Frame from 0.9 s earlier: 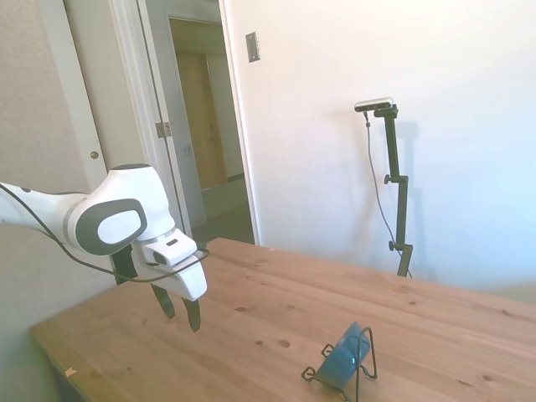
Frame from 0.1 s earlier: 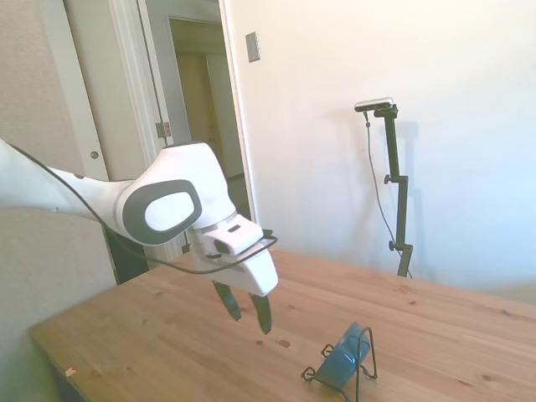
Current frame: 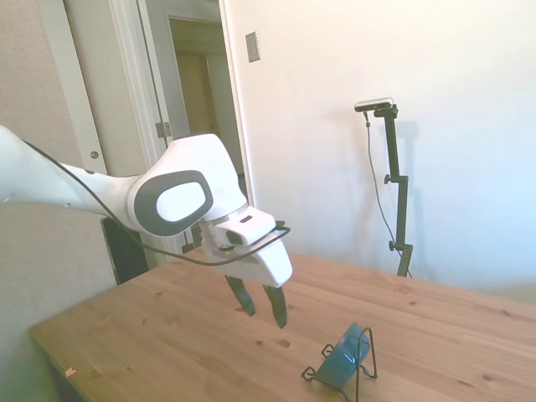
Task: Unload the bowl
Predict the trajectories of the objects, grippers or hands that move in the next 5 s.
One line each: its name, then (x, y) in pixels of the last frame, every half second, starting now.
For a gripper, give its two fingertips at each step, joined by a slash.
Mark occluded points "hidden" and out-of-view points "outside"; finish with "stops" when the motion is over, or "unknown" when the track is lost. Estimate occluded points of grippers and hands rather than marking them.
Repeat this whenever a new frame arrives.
blue bowl: (343, 358) (343, 358) (343, 358) (343, 358) (343, 358) (343, 358) (344, 359) (343, 359) (343, 357) (342, 352) (338, 343)
gripper: (276, 326)/(248, 314) (335, 328)/(305, 318) (358, 316)/(327, 311) (350, 313)/(321, 311) (346, 322)/(319, 320) (353, 332)/(325, 329) (358, 340)/(329, 336) (359, 340)/(338, 337) (354, 339)/(344, 337) (349, 335)/(348, 335) (343, 322)/(343, 322)

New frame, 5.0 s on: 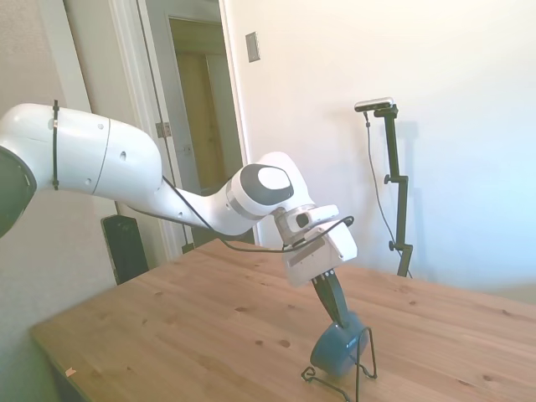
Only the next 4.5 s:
blue bowl: (338, 343) (322, 335) (331, 302) (342, 288) (332, 270) (318, 282) (308, 293) (314, 299) (317, 302) (317, 302)
gripper: (343, 322)/(343, 322) (340, 311)/(340, 311) (337, 282)/(337, 282) (353, 272)/(353, 272) (341, 255)/(341, 255) (318, 269)/(318, 269) (324, 291)/(324, 291) (337, 307)/(337, 307) (339, 306)/(334, 303) (329, 284)/(313, 278)

